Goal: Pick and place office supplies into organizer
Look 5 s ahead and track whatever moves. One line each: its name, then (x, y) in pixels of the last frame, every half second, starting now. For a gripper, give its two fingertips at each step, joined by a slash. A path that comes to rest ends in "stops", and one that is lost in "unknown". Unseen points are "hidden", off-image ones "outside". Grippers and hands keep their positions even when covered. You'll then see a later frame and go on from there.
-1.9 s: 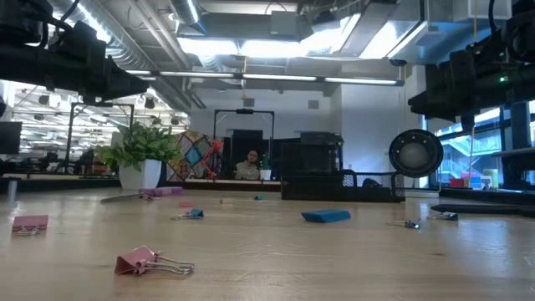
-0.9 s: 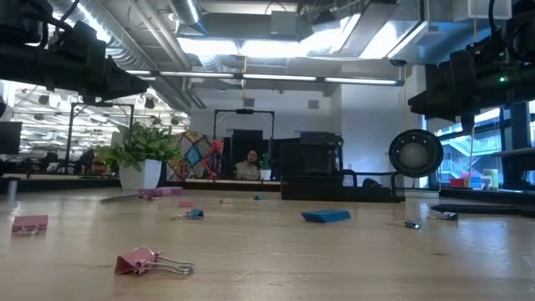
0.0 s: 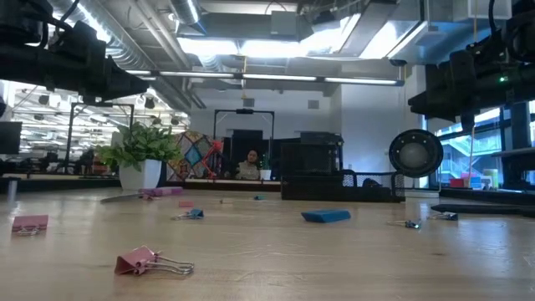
robot's right gripper: (408, 104)/(410, 110) (408, 104)/(410, 110) (408, 104)/(410, 110) (408, 104)/(410, 110) (408, 104)/(410, 110) (408, 104)/(410, 110) (408, 104)/(410, 110) (408, 104)/(410, 110) (408, 104)/(410, 110) (409, 82)/(411, 88) (403, 77)/(406, 82)

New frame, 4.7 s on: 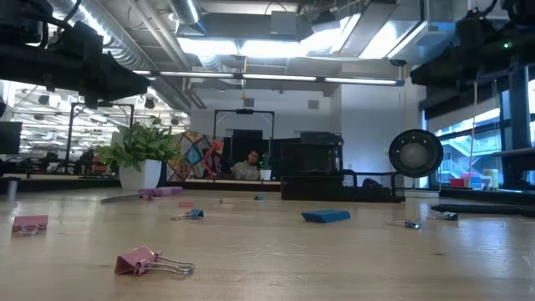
pink-handled scissors: (147, 194) (147, 194) (147, 194) (147, 194) (147, 194) (147, 194) (147, 194) (147, 194) (146, 194) (191, 146) (260, 76)
robot's left gripper: (148, 91)/(151, 85) (154, 92)/(158, 85) (157, 127)/(168, 124) (153, 170)/(167, 170) (159, 177)/(176, 176) (157, 178)/(173, 176) (153, 185)/(169, 185) (149, 196)/(162, 197) (154, 193)/(159, 193) (198, 151)/(203, 150) (276, 39)/(278, 35)
robot's right gripper: (409, 77)/(411, 82) (401, 82)/(404, 88) stops

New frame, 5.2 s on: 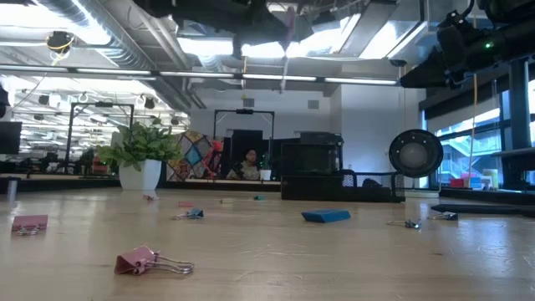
pink-handled scissors: (288, 47) (302, 82) (315, 118) (313, 134) (312, 139) (315, 142) stops
robot's left gripper: (287, 36)/(289, 33) (313, 71)/(315, 69) (318, 108)/(320, 107) (312, 127)/(314, 126) (309, 130)/(314, 129) (309, 131)/(314, 130) (312, 130)/(317, 128) (316, 123)/(323, 120) (329, 75)/(334, 67) (313, 75)/(315, 66) (239, 55)/(239, 46)
robot's right gripper: (399, 82)/(401, 86) (398, 80)/(401, 84) (398, 81)/(401, 84) (398, 81)/(401, 85) (398, 81)/(401, 84) (398, 81)/(401, 84) (398, 81)/(401, 84) (398, 81)/(401, 85) (399, 84)/(402, 89) (401, 88)/(402, 96) (460, 97)/(474, 102)

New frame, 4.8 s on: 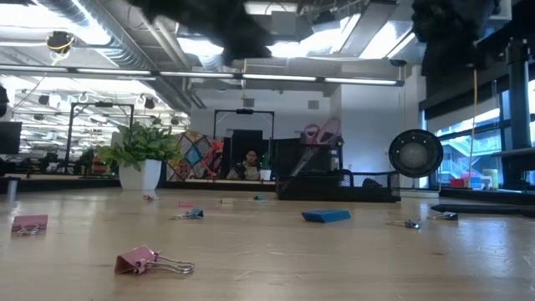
black pen: (531, 214) (531, 214) (531, 214) (531, 214) (531, 214) (531, 214) (446, 143) (371, 88) (338, 103) (313, 118) (310, 147)
robot's left gripper: (268, 54)/(269, 45) (214, 58)/(213, 48) (213, 57)/(212, 47) (212, 59)/(211, 49) stops
robot's right gripper: (424, 77)/(431, 85) (490, 121)/(510, 127) (533, 162)/outside (529, 194)/outside (530, 224)/outside outside (516, 177)/(521, 178) (330, 47)/(333, 49) (299, 69)/(301, 70) (304, 95)/(306, 96) (297, 124)/(299, 125)

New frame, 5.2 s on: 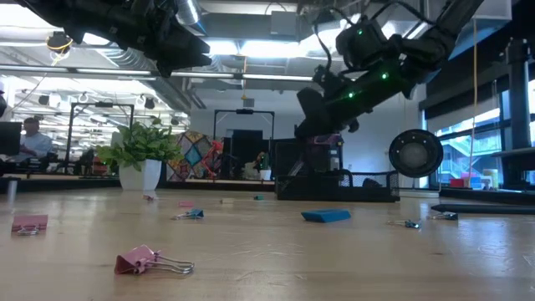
black pen: (308, 159) (304, 164) (298, 169) stops
black pen: (487, 209) (487, 209) (487, 209) (487, 209) (487, 209) (487, 209) (487, 209) (500, 210) (514, 211) (500, 209) (487, 207)
robot's right gripper: (295, 136)/(297, 136) (293, 139)/(297, 139) (280, 122)/(289, 124) (302, 70)/(309, 77) (421, 64)/(423, 73) (505, 134)/(500, 140) (533, 186)/(517, 185) (530, 203)/(509, 201) outside outside (533, 185)/(529, 186)

